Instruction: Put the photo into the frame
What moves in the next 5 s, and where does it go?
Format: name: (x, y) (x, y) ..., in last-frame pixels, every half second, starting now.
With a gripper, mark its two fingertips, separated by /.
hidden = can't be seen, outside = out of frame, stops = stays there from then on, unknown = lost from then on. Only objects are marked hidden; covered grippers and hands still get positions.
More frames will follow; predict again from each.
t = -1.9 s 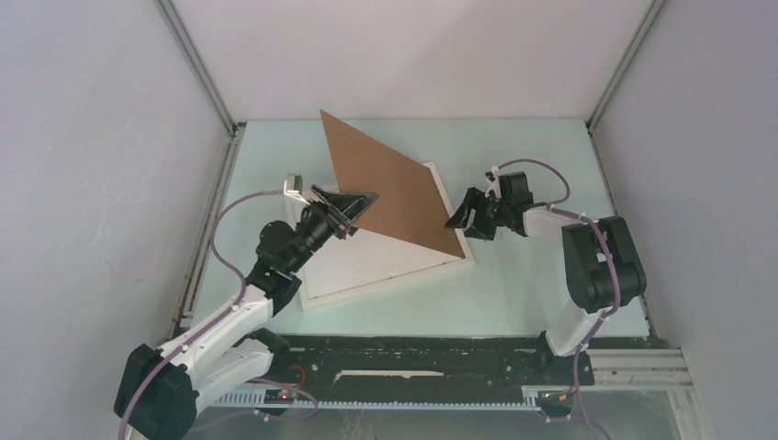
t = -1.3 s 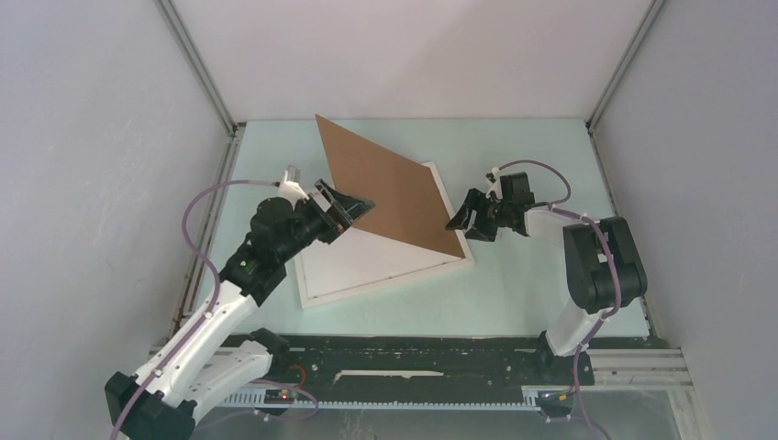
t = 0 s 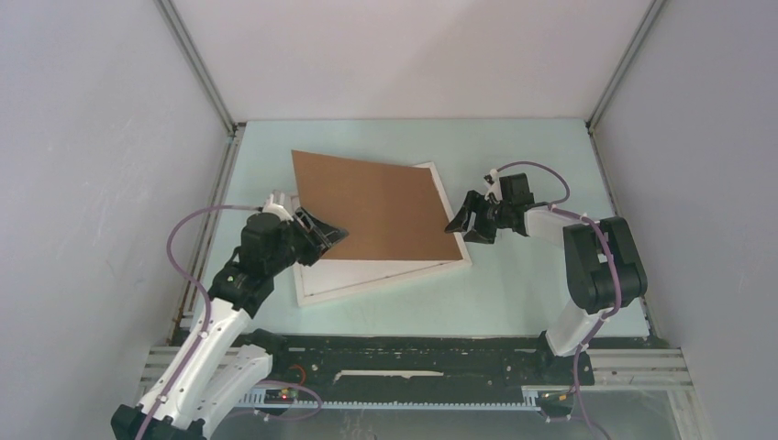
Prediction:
brown backing board: (372, 209) (367, 207) (369, 187) (379, 173) (384, 164) (391, 164) (397, 178) (398, 201) (393, 216) (384, 220) (377, 217)
robot's left gripper: (336, 241)/(346, 231) (330, 238)/(337, 231) (325, 212)/(328, 205) (329, 205)/(331, 198) (329, 198)/(330, 191) (330, 198)/(330, 191) (310, 235)/(330, 217) (264, 252)/(283, 227) (279, 258)/(288, 249) (286, 255)/(291, 249) (286, 254)/(292, 248)
robot's right gripper: (446, 230)/(462, 238) (451, 225)/(467, 235) (446, 206)/(457, 221) (474, 190)/(479, 206) (466, 182)/(466, 189) (468, 178)/(468, 178) (473, 187)/(473, 187) (468, 201)/(468, 201) (454, 220)/(454, 220) (444, 215)/(444, 215) (439, 210)/(439, 210)

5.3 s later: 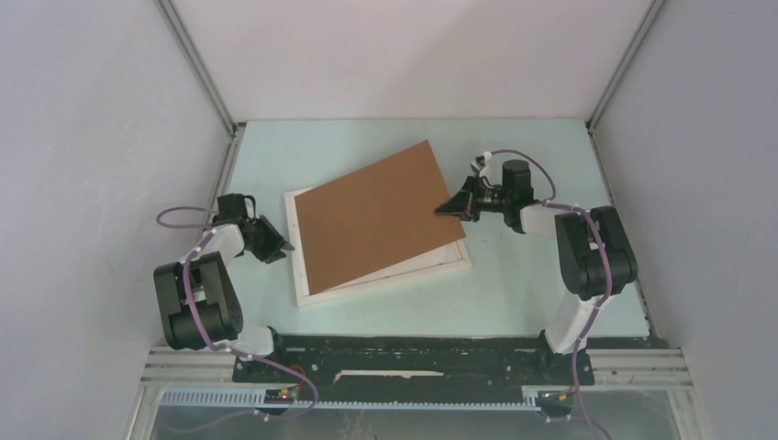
brown backing board: (374, 216) (370, 222) (370, 226) (370, 231) (370, 231) (370, 231) (370, 231) (369, 231) (366, 227) (363, 224) (360, 225)
robot's right gripper: (435, 211)/(435, 211) (430, 220)/(430, 220) (428, 227)/(441, 230) (435, 230)/(463, 229) (439, 239)/(455, 240) (428, 232)/(433, 232) (443, 231)/(458, 234) (441, 233)/(452, 236) (439, 223)/(446, 224) (436, 225)/(444, 226) (435, 221)/(440, 221)

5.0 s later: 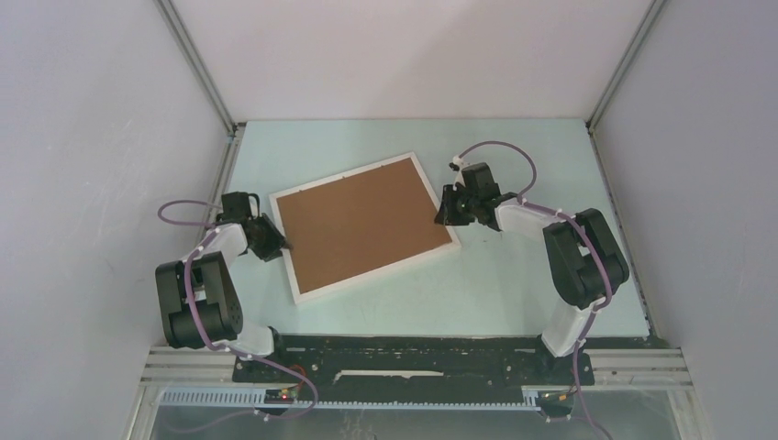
brown backing board: (360, 225) (364, 226) (369, 228) (371, 228) (373, 232) (395, 248) (404, 254) (400, 253) stops
white picture frame: (360, 225) (364, 226) (369, 228) (371, 228) (373, 232) (395, 248) (404, 254) (400, 253) stops
robot's left gripper: (286, 252)/(291, 247) (292, 256)/(299, 251) (283, 243)/(308, 225) (291, 166)/(315, 153) (326, 194)/(347, 179) (337, 238)/(360, 225) (338, 216)/(361, 204) (361, 202)/(378, 192) (362, 194)/(378, 184) stops
robot's right gripper: (434, 221)/(440, 220) (433, 212)/(443, 213) (438, 204)/(463, 209) (453, 227)/(474, 240) (451, 222)/(467, 237) (471, 215)/(491, 228) (477, 203)/(492, 214) (469, 203)/(480, 211) (460, 202)/(472, 207) stops

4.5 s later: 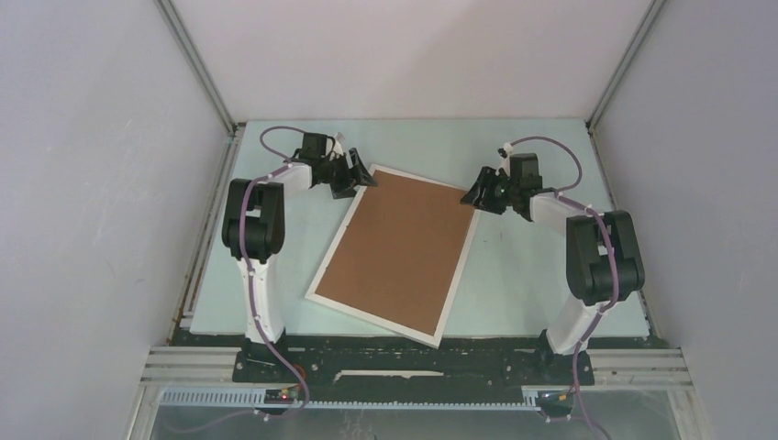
brown backing board: (396, 252) (396, 249) (396, 248) (396, 248) (396, 248) (377, 247) (362, 247) (362, 247) (362, 247) (367, 231) (365, 227)
white picture frame: (396, 252) (396, 249) (396, 248) (396, 248) (396, 248) (377, 247) (362, 247) (362, 247) (362, 247) (367, 232) (365, 227)
robot's left gripper: (362, 193)/(378, 184) (361, 192)/(377, 183) (359, 193)/(377, 185) (357, 195)/(378, 187) (344, 192)/(370, 183) (373, 199)/(400, 200) (382, 220)/(412, 224) (346, 309)/(375, 293) (350, 323)/(370, 295) (325, 298)/(352, 277) (293, 254)/(325, 242)
robot's right gripper: (460, 201)/(472, 205) (458, 199)/(470, 202) (455, 203)/(470, 203) (437, 208)/(453, 209) (469, 203)/(487, 214) (445, 239)/(452, 249) (457, 198)/(467, 213) (438, 163)/(451, 175) (422, 173)/(434, 182) (443, 188)/(453, 196) (454, 237)/(467, 248)

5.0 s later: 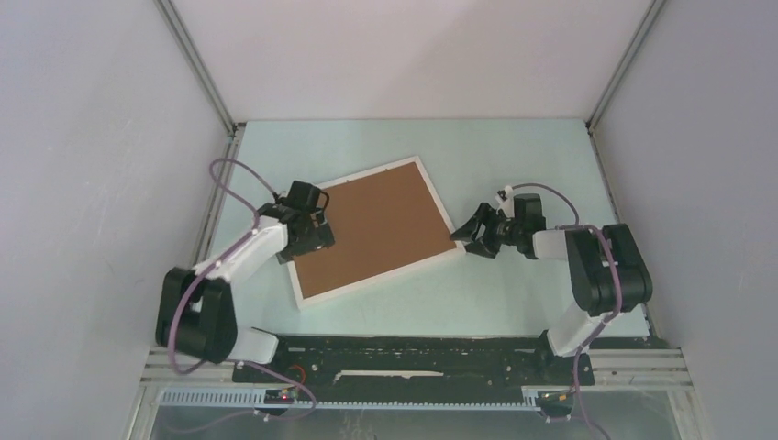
brown backing board: (365, 227) (365, 227) (365, 227) (364, 226) (364, 225) (359, 216) (351, 212) (343, 212) stops
white picture frame: (365, 227) (365, 227) (365, 227) (364, 227) (364, 226) (360, 225) (352, 223) (345, 222) stops
robot's left gripper: (293, 257)/(325, 245) (404, 206)/(434, 208) (378, 222)/(411, 225) (283, 274)/(309, 253) (293, 275)/(317, 253) (293, 274)/(317, 252) (290, 276)/(314, 254) (287, 251)/(314, 234) (362, 221)/(393, 239) (374, 223)/(400, 245) (376, 223)/(387, 232)
robot's right gripper: (452, 235)/(464, 246) (473, 241)/(488, 251) (463, 240)/(473, 248) (451, 238)/(459, 244) (448, 233)/(454, 240) (449, 211)/(451, 219) (442, 198)/(442, 204) (431, 208)/(432, 213) stops

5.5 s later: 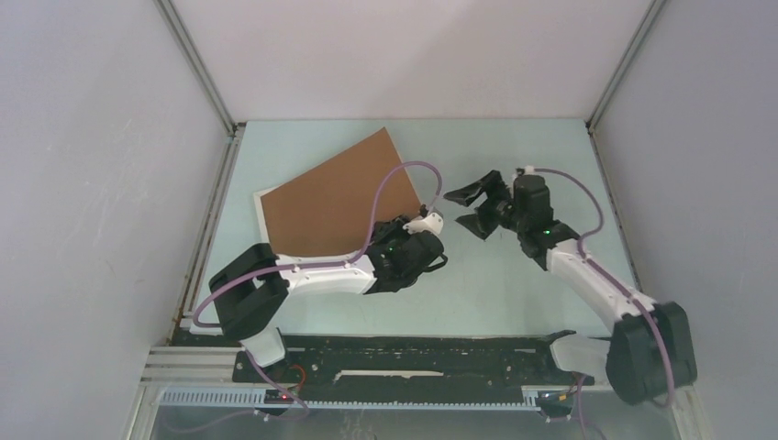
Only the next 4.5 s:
robot's left gripper: (379, 223)/(384, 227) (375, 222)/(380, 224) (369, 218)/(374, 220) (365, 218)/(371, 220) (362, 217)/(368, 219) (362, 216)/(368, 218) (358, 213)/(365, 214) (350, 217)/(357, 217) (358, 212)/(365, 213) (357, 212)/(364, 212)
robot's right gripper: (447, 196)/(457, 217) (442, 229)/(458, 253) (413, 244)/(428, 265) (412, 248)/(420, 261) (412, 250)/(412, 250) (411, 237)/(422, 252) (389, 243)/(402, 257) (386, 254)/(391, 260) (403, 239)/(410, 248) (380, 252)/(395, 265)

